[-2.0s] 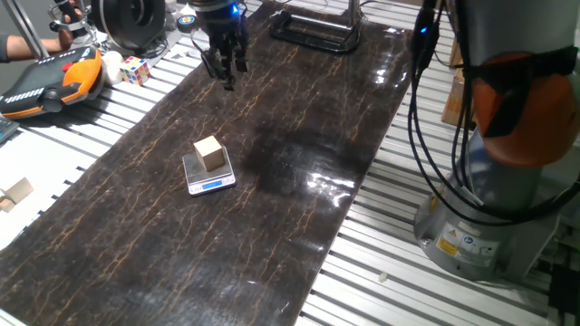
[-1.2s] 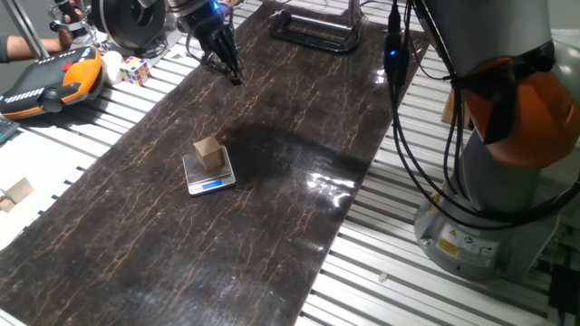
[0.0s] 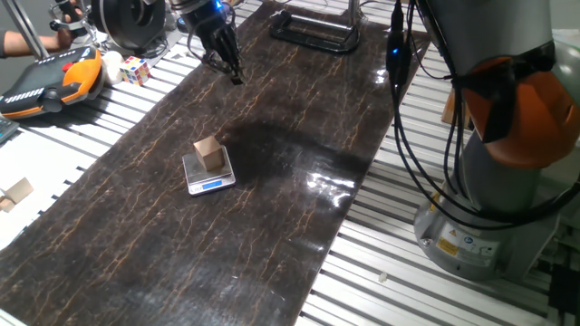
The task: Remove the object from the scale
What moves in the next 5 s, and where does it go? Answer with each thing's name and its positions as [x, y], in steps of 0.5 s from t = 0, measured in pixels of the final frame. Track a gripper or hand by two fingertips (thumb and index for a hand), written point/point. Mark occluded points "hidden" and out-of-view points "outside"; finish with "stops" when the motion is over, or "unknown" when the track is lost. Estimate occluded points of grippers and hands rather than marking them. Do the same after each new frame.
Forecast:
human hand: [70, 17]/[80, 12] [67, 15]/[78, 10] [43, 2]/[53, 3] outside outside [22, 8]/[35, 12] [26, 13]/[40, 16] [28, 15]/[43, 14] [31, 17]/[46, 12] stops
gripper: [239, 80]/[239, 80] [239, 80]/[239, 80] [239, 80]/[239, 80] [239, 80]/[239, 80] [218, 97]/[225, 92] [196, 123]/[218, 110] [193, 136]/[217, 122] [193, 147]/[220, 132] [194, 153]/[222, 137] [198, 155]/[222, 141] [202, 152]/[219, 140]

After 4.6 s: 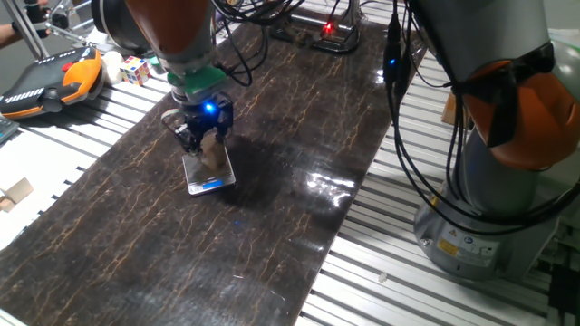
wooden cube: [212, 152] [216, 145] [232, 129] [249, 123] [253, 123] stops
human hand: [34, 17]/[48, 11] [33, 13]/[47, 8] [35, 8]/[48, 5] [42, 9]/[53, 6] [44, 10]/[55, 7] [44, 11]/[55, 8] [43, 12]/[54, 9] [38, 11]/[50, 9] [25, 6]/[38, 6] outside outside
gripper: [200, 155]/[220, 143] [203, 149]/[220, 137] [221, 132]/[234, 119] [241, 127]/[251, 114] [247, 125]/[258, 113] [246, 128]/[257, 115] [245, 129]/[256, 117] [239, 128]/[255, 111] [231, 121]/[242, 111] [229, 111]/[231, 110] [229, 97]/[229, 97]

